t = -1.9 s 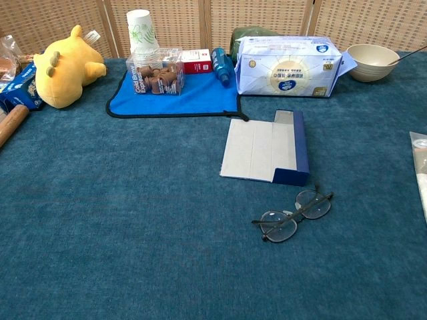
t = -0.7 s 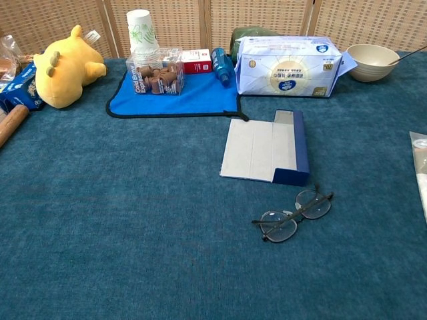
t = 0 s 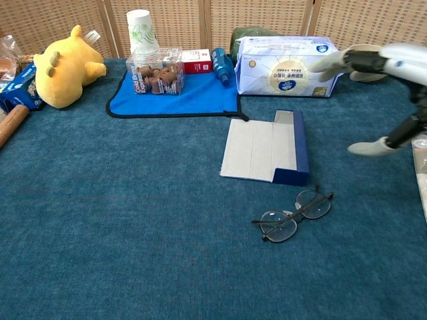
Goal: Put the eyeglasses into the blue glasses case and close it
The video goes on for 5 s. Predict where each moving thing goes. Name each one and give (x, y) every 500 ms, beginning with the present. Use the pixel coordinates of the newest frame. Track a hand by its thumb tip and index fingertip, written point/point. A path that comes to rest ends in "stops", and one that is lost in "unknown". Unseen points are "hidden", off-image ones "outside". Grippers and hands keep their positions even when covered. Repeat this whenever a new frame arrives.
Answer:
blue glasses case: (268, 149) (268, 149) (268, 149) (268, 149) (268, 149) (284, 151) (306, 151) (311, 151) (312, 151) (313, 151) (320, 147)
silver five-fingered robot hand: (349, 149)/(308, 69) (288, 161)/(254, 83) (269, 157)/(237, 84) (267, 157)/(235, 88) (284, 161)/(249, 94) (314, 157)/(278, 94) (343, 146)/(309, 82) (355, 135)/(322, 70) (341, 147)/(308, 80) (343, 144)/(310, 81) (349, 132)/(315, 71)

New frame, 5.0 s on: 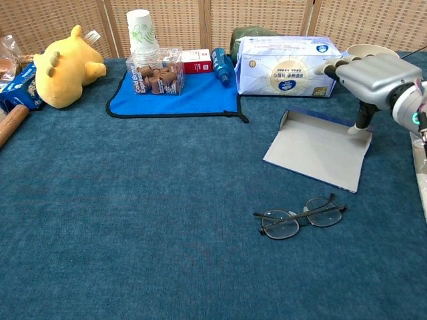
dark-framed eyeglasses: (302, 217) (302, 217) (302, 217) (302, 217) (302, 217) (302, 217) (302, 217) (300, 219) (294, 216) (285, 204) (291, 172)
silver five-fingered robot hand: (349, 132)/(315, 71) (343, 125)/(309, 64) (334, 160)/(284, 100) (331, 193)/(290, 165) (329, 210)/(287, 181) (327, 227)/(286, 198) (315, 232)/(279, 208) (297, 227)/(275, 215) (289, 220)/(277, 216) (286, 207)/(281, 210) (292, 173)/(285, 174)

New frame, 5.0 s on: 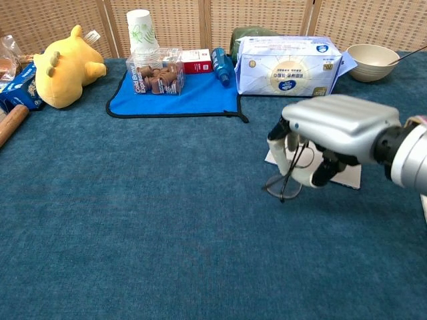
dark-framed eyeglasses: (291, 172) (304, 153) (321, 156) (325, 158) (325, 159) (326, 159) (326, 159) (326, 159) (325, 159) (325, 158) (325, 150)
silver five-fingered robot hand: (292, 173)/(285, 174) (305, 153)/(300, 151) (321, 149)/(313, 145) (331, 146)/(305, 111) (326, 148)/(294, 93) (317, 146)/(285, 88) (310, 150)/(280, 93) (306, 152)/(277, 93) (318, 158)/(285, 99) (316, 163)/(281, 106) (309, 148)/(276, 94)

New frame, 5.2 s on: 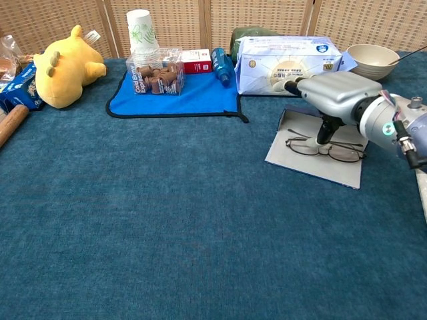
dark-framed eyeglasses: (326, 147) (328, 143) (328, 140) (329, 133) (328, 132) (328, 133) (328, 133) (328, 133) (328, 133) (330, 131) (333, 129)
silver five-fingered robot hand: (306, 142)/(274, 89) (320, 141)/(286, 88) (326, 140)/(293, 89) (329, 131)/(298, 81) (329, 131)/(298, 83) (323, 122)/(292, 72) (318, 122)/(288, 73) (315, 122)/(285, 73) (316, 129)/(284, 78) (323, 129)/(293, 80) (327, 125)/(298, 77)

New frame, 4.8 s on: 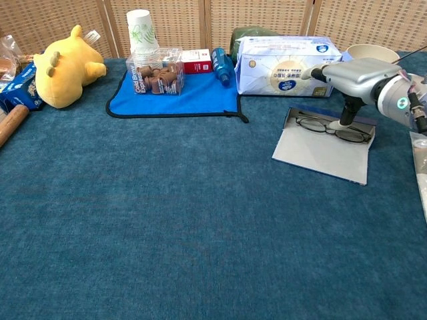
blue glasses case: (326, 143) (326, 143) (326, 143) (326, 143) (328, 155) (333, 178) (338, 194) (340, 197) (343, 225) (345, 252) (342, 273)
dark-framed eyeglasses: (333, 129) (332, 130) (332, 130) (332, 130) (332, 140) (334, 160) (337, 174) (338, 176) (338, 198) (336, 221) (334, 241)
silver five-fingered robot hand: (330, 125)/(302, 77) (324, 125)/(294, 76) (303, 118)/(287, 81) (304, 121)/(295, 93) (307, 138)/(295, 111) (309, 161)/(292, 131) (317, 174)/(297, 141) (330, 179)/(311, 146) (336, 207)/(309, 167) (336, 237)/(304, 189) (334, 262)/(296, 207)

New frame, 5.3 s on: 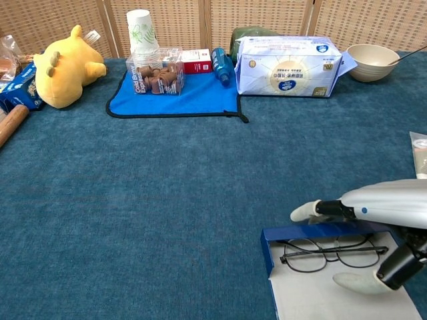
silver five-fingered robot hand: (334, 277)/(292, 217) (339, 287)/(294, 224) (338, 254)/(289, 184) (381, 258)/(321, 159) (421, 300)/(359, 182) (426, 319)/(373, 208) (426, 319)/(378, 229) (426, 319)/(366, 255) (412, 319)/(350, 255) (394, 319)/(334, 247) (390, 319)/(332, 241)

